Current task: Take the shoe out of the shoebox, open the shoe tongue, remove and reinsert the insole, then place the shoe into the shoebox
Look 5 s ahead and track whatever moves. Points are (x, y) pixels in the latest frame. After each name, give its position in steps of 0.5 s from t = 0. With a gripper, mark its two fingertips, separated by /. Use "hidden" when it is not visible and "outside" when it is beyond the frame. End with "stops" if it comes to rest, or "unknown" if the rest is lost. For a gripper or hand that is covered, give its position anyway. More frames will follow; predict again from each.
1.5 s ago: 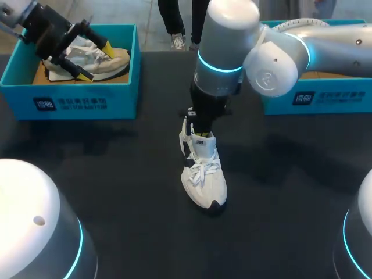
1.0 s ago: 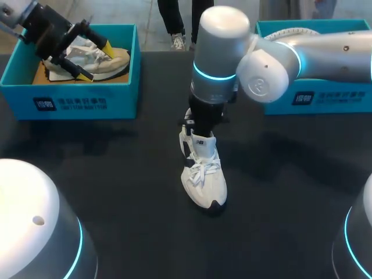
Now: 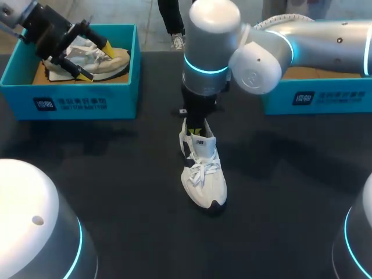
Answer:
robot's right gripper: (193, 132)/(193, 132) (195, 140)/(195, 140) (194, 134)/(194, 134) (193, 135)/(193, 135) (195, 136)/(195, 136) (191, 136)/(191, 136) (194, 130)/(194, 130) (197, 132)/(197, 132) (200, 134)/(200, 134) (198, 137)/(198, 137) (197, 140)/(205, 140)

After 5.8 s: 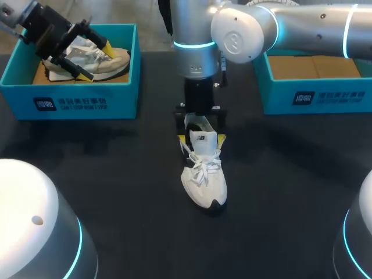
robot's right gripper: (187, 143)/(217, 143) (187, 140)/(217, 139) (188, 141)/(219, 141) (192, 149)/(212, 149) (198, 154)/(210, 154) (199, 145)/(210, 144) (194, 141)/(207, 140) (195, 140)/(207, 138) (195, 137)/(207, 136) (193, 134)/(206, 130) (188, 127)/(198, 119)

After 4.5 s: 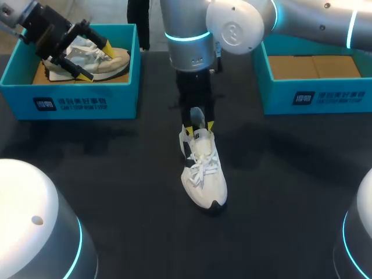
robot's right gripper: (193, 133)/(206, 130) (187, 127)/(197, 119) (180, 127)/(187, 116) (180, 127)/(187, 116) (179, 129)/(188, 107) (187, 120)/(191, 98) (192, 119)/(191, 100) (197, 122)/(195, 103) (197, 126)/(195, 108) (196, 129)/(194, 113) (197, 129)/(196, 118)

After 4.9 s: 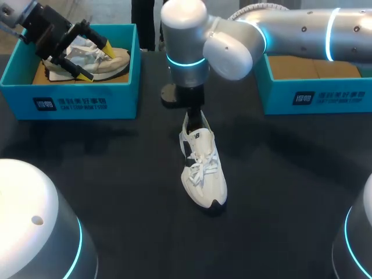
white sneaker: (202, 161) (200, 157) (197, 154) (196, 146) (195, 137) (195, 128) (208, 120) (226, 111) (244, 103) (259, 97) (270, 93)
robot's right gripper: (197, 129)/(195, 118) (196, 125)/(196, 121) (195, 118)/(195, 114) (191, 101)/(191, 97) (189, 87)/(188, 83) (187, 84)/(187, 79) (190, 83)/(190, 78) (210, 71)/(209, 66) (238, 59)/(237, 54) (247, 57)/(246, 53) (252, 56)/(252, 52)

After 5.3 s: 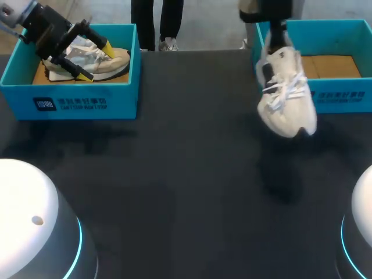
white sneaker: (286, 86) (303, 85) (321, 83) (341, 80) (367, 70) (371, 64) (352, 56) (337, 48) (332, 44) stops
robot's right gripper: (278, 51)/(278, 46) (312, 47)/(311, 43) (317, 45)/(316, 41) (329, 43)/(328, 39) (364, 40)/(364, 36) outside outside outside outside stops

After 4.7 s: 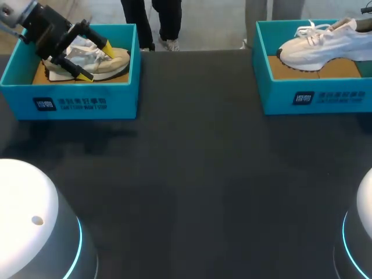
white sneaker: (331, 45) (331, 46) (330, 45) (328, 51) (325, 60) (324, 68) (323, 75) stops
robot's right gripper: outside outside outside outside outside (370, 67)/outside (367, 77)/outside (367, 82)/outside (366, 81)/outside (365, 71)/outside (370, 55)/outside

